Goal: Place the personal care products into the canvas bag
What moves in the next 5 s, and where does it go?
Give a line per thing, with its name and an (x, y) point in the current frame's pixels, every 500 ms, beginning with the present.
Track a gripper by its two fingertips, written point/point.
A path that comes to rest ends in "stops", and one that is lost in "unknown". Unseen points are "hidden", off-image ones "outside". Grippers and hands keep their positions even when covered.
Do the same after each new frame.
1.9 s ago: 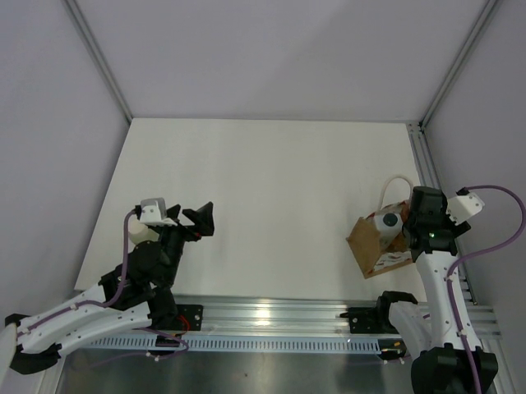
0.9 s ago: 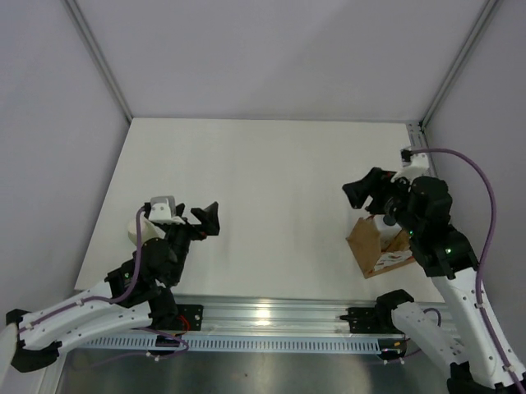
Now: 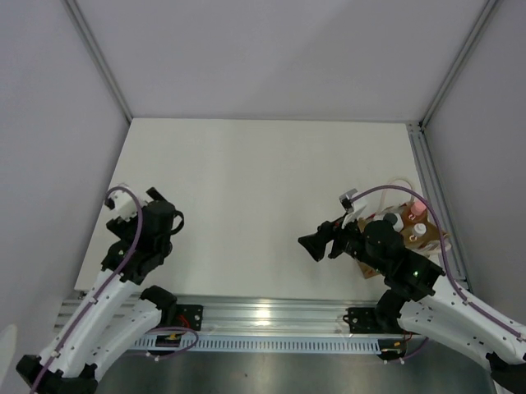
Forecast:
cream bottle: hidden hidden hidden (162, 228) (205, 229) (253, 246) (264, 251) (264, 251) (264, 251) (264, 251) (281, 243)
robot's left gripper: (134, 223)/(160, 202) (129, 240)/(150, 216) (133, 243)/(150, 219) (140, 227)/(157, 212) (191, 215)/(212, 213) (249, 233)/(269, 243) (259, 221)/(286, 237) (198, 201)/(229, 201) (193, 207)/(223, 205) stops
robot's right gripper: (299, 238)/(318, 227) (301, 237)/(320, 225) (304, 236)/(323, 224) (303, 235)/(323, 224) (303, 235)/(323, 223) (304, 232)/(326, 221) (299, 234)/(322, 221) (263, 241)/(285, 224) (246, 252)/(268, 232) (249, 256)/(269, 238) (263, 252)/(280, 238)

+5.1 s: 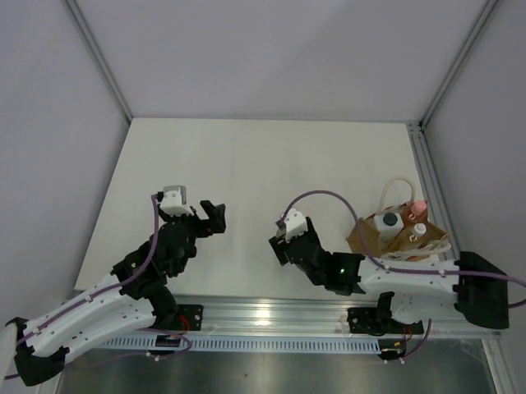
cream bottle: (287, 240) (369, 213) (385, 223) hidden hidden hidden hidden hidden hidden hidden (393, 241)
robot's left gripper: (192, 207)/(222, 204) (194, 207)/(224, 205) (197, 207)/(226, 206) (198, 207)/(228, 206) (198, 207)/(228, 206) (198, 207)/(228, 206) (198, 207)/(227, 206) (197, 207)/(227, 206) (197, 207)/(227, 206) (198, 207)/(227, 206) (210, 207)/(239, 212)
robot's right gripper: (276, 241)/(296, 229) (364, 196)/(391, 199) (392, 203)/(418, 212) (404, 212)/(429, 225) (402, 215)/(425, 229) (398, 221)/(420, 236) (389, 224)/(412, 237) (388, 226)/(409, 239) (389, 224)/(410, 239) (387, 220)/(410, 236) (355, 174)/(389, 183)

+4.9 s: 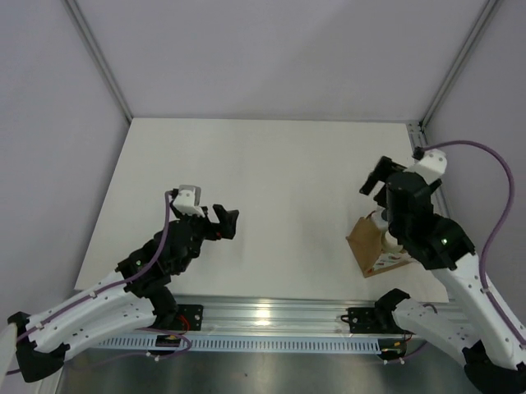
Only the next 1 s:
robot's left gripper: (208, 207)/(237, 210) (228, 211)/(255, 225) (231, 210)/(254, 230)
robot's right gripper: (371, 175)/(402, 187) (287, 196)/(317, 188) (293, 217)/(317, 205)

